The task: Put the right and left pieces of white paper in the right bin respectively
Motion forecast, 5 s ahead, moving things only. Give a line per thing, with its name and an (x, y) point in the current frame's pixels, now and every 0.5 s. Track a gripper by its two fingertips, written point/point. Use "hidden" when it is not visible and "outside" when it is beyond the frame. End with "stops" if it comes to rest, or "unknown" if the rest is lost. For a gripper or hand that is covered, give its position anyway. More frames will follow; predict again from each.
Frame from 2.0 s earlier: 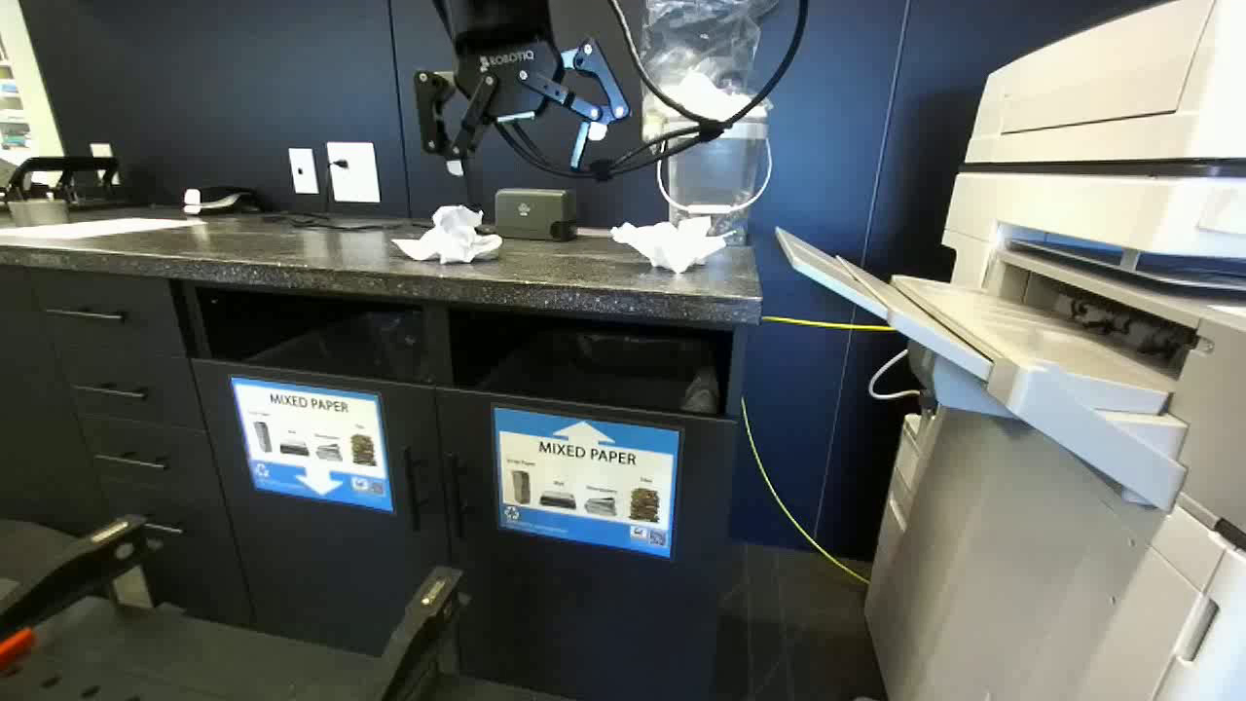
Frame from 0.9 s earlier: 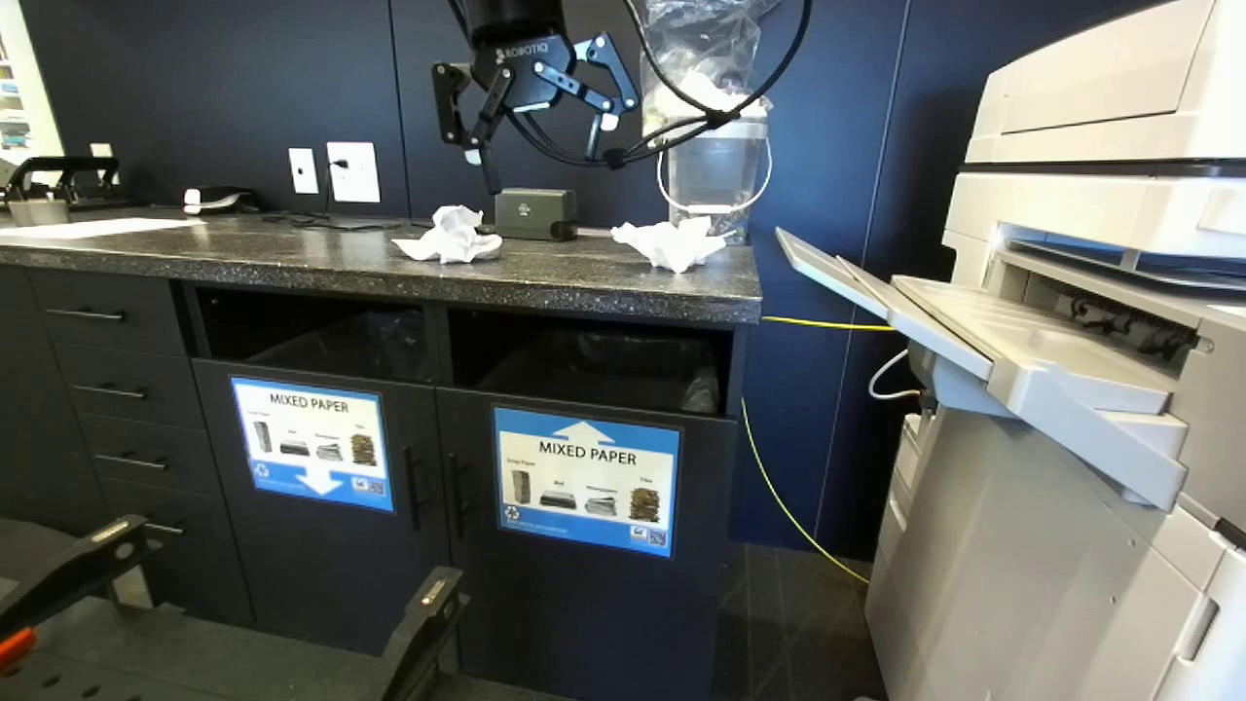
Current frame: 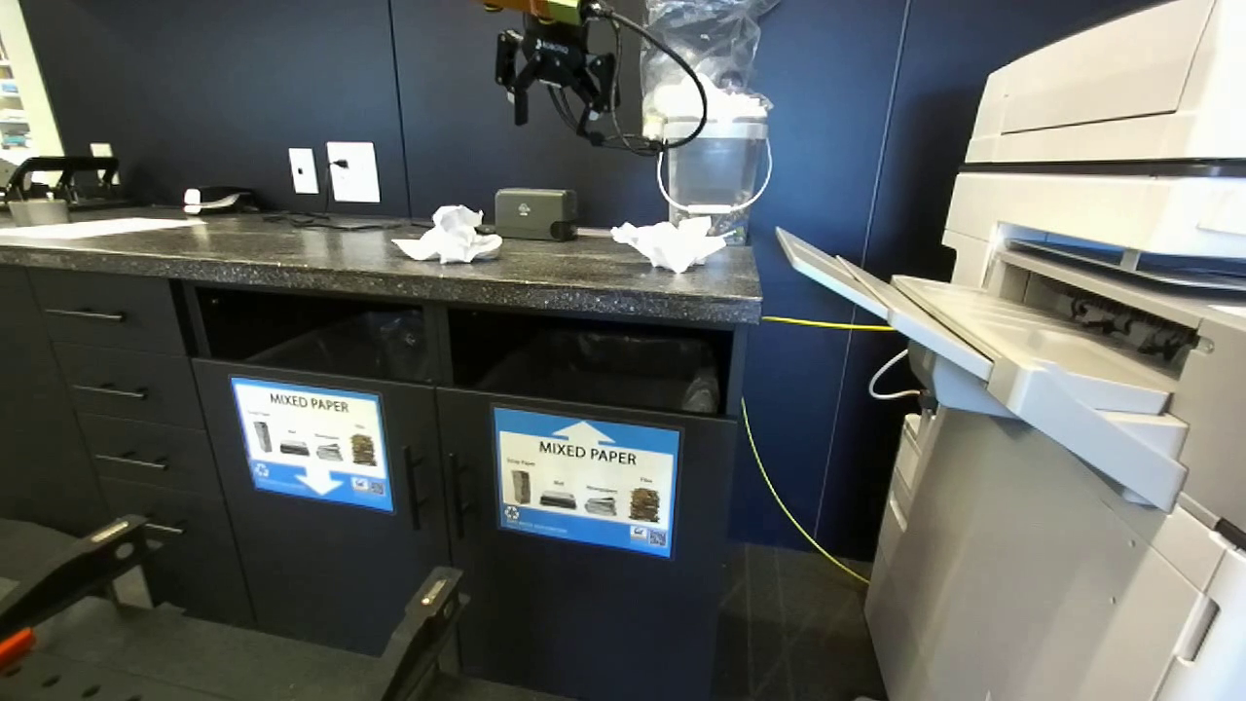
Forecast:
gripper: (584, 142)/(525, 126) (563, 139)/(526, 124) (501, 115)/(488, 110) (551, 134)/(556, 138) (722, 219)/(710, 214) (757, 215)/(724, 205) (701, 212)/(665, 192) (671, 229)/(636, 209) (664, 220)/(631, 207) (665, 239)/(636, 230) (669, 246)/(643, 240)

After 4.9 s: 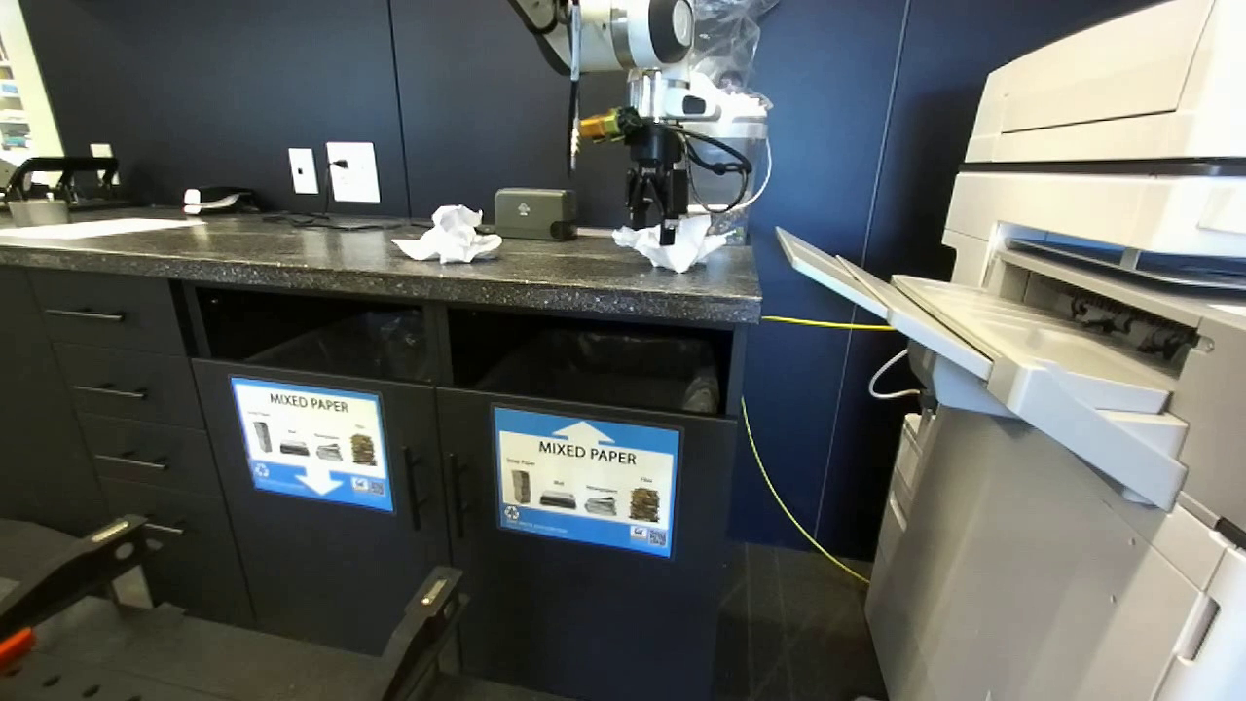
crumpled white paper: (672, 243) (668, 243) (665, 243) (657, 244) (632, 245) (607, 247) (590, 245) (557, 253) (521, 284) (477, 345) (458, 426)
gripper: (669, 245)/(643, 238) (668, 253)/(644, 248) (663, 264)/(654, 262) (662, 264)/(659, 263) (639, 257)/(635, 257) (611, 262)/(606, 261) (592, 268)/(587, 267) (560, 276)/(555, 275) (532, 289)/(526, 289) (482, 356)/(475, 356) (440, 447)/(430, 449)

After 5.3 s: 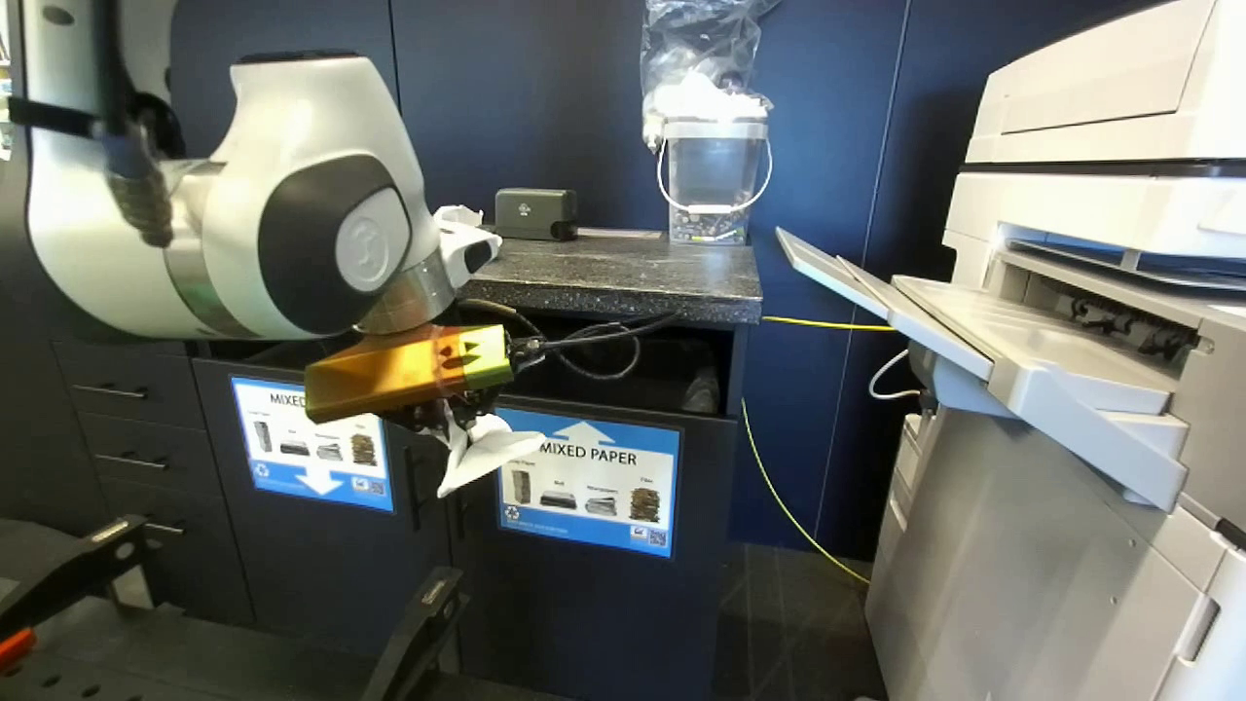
gripper: (464, 440)/(455, 442) (468, 447)/(459, 450) (520, 412)/(511, 415) (532, 388)/(524, 391) (557, 371)/(550, 372) (570, 383)/(563, 383) (566, 378)/(559, 378) (575, 378)/(569, 377) (585, 361)/(579, 360) (589, 344)/(583, 342) (588, 346)/(582, 345)

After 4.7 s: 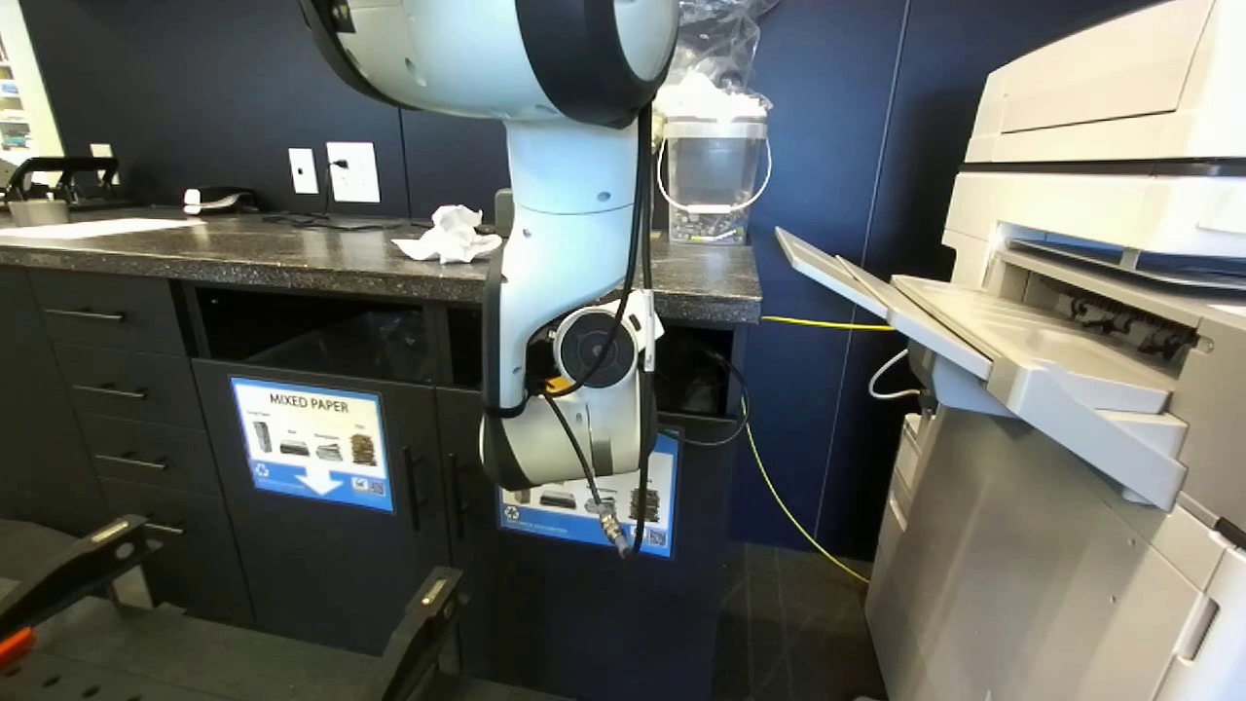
gripper: (588, 344)/(582, 343) (591, 351)/(574, 347) (607, 367)/(562, 356) (626, 397)/(573, 388) (641, 388)/(587, 390) (619, 350)/(565, 368) (607, 333)/(551, 356) (574, 327)/(509, 352) (542, 230)/(480, 257) (476, 129)/(417, 150) (493, 96)/(439, 112)

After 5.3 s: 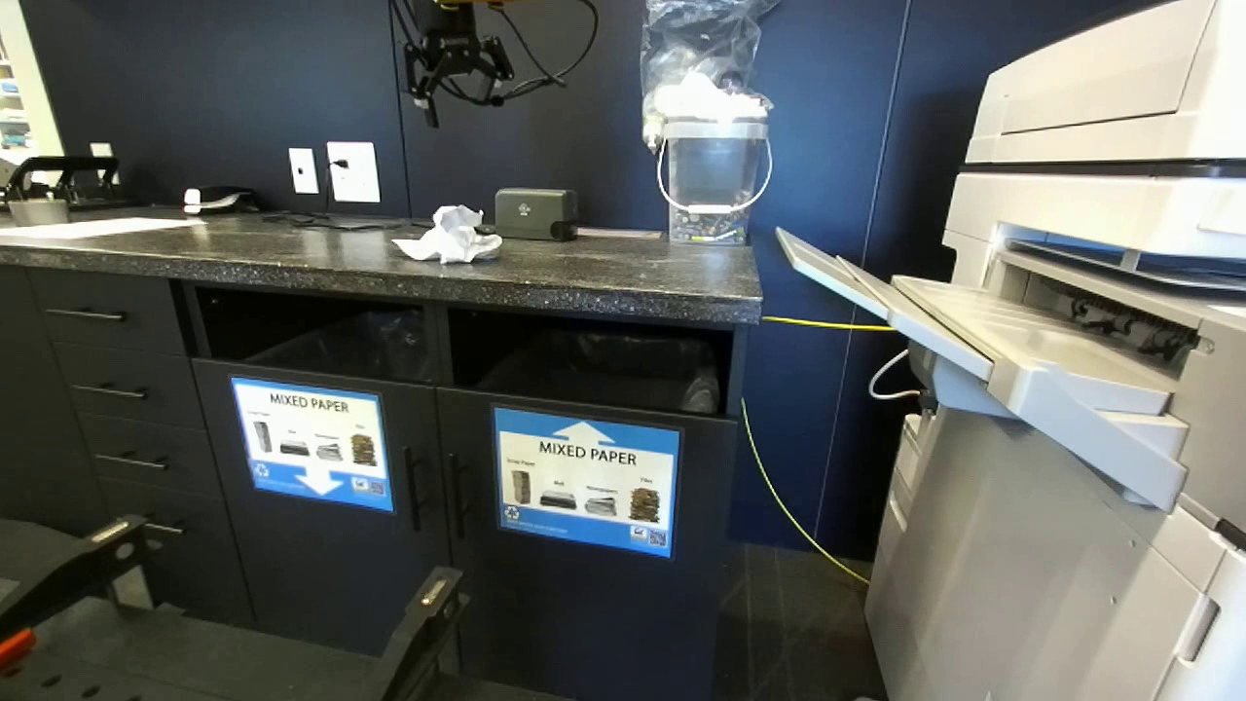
crumpled white paper: (450, 238) (450, 238) (450, 238) (450, 238) (450, 238) (450, 239) (453, 239) (463, 237) (473, 236) (484, 239) (485, 241)
gripper: (491, 116)/(439, 126) (481, 142)/(432, 149) (478, 183)/(430, 188) (479, 202)/(430, 207) (481, 214)/(432, 219) (484, 227)/(435, 231) (482, 235)/(443, 239) (471, 239)/(458, 240) (474, 239)/(469, 239) (485, 245)/(480, 245) (484, 247)/(479, 248)

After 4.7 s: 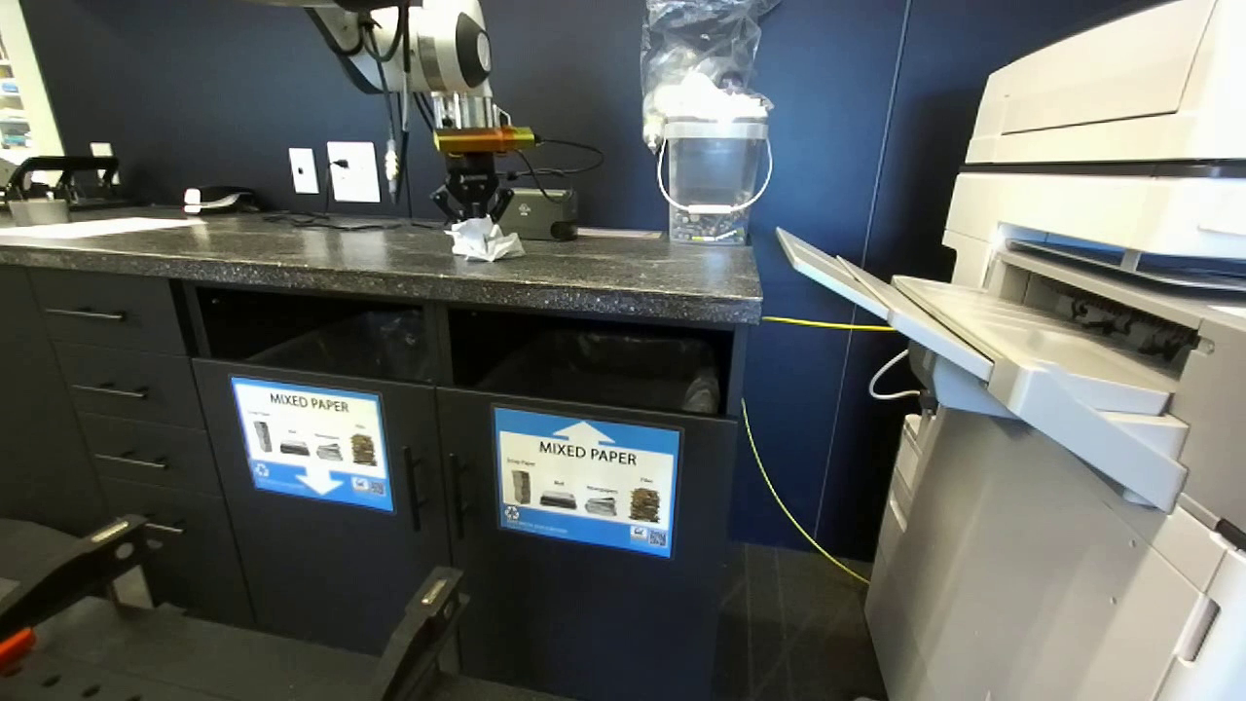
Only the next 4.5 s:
crumpled white paper: (485, 240) (485, 241) (483, 243) (478, 251) (459, 276) (424, 358) (438, 414) (471, 416) (501, 408) (534, 402)
gripper: (485, 248)/(479, 249) (484, 247)/(479, 248) (482, 248)/(476, 249) (477, 257)/(471, 258) (465, 269)/(458, 269) (424, 358)/(416, 359) (418, 430)/(409, 431) (463, 408)/(454, 410) (493, 393)/(486, 395) (525, 398)/(519, 400)

